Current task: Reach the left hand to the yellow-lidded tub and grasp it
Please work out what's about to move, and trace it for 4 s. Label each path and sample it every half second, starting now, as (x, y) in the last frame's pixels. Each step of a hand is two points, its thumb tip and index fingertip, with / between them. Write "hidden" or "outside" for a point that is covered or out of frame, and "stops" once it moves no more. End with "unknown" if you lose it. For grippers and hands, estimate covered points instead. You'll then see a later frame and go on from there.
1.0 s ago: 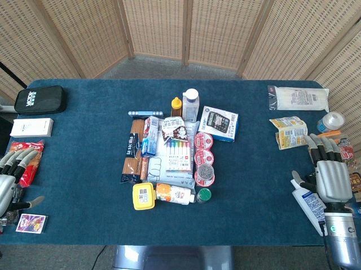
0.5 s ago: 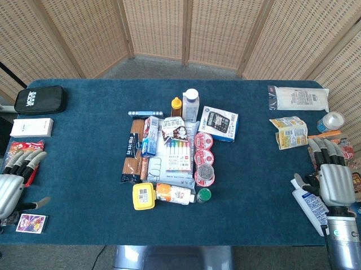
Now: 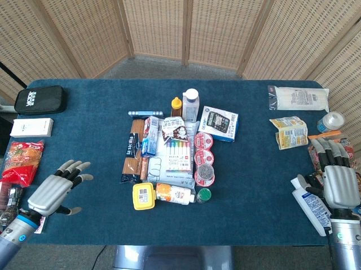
yellow-lidded tub: (144, 196) (144, 196) (144, 196) (144, 196) (144, 196) (145, 196) (144, 192) (137, 180) (130, 169)
left robot hand: (81, 209)/(92, 177) (103, 208)/(120, 173) (120, 209)/(141, 175) (128, 211)/(152, 180) (139, 214)/(162, 183) (141, 212)/(161, 184) (143, 207)/(158, 182) (138, 195)/(151, 168) (133, 183)/(144, 152)
right robot hand: (298, 175)/(312, 139) (303, 176)/(318, 141) (307, 177)/(324, 141) (312, 177)/(329, 142) (315, 178)/(335, 143) (316, 178)/(335, 143) (316, 178)/(335, 143) (315, 178)/(333, 143) (312, 178)/(330, 143)

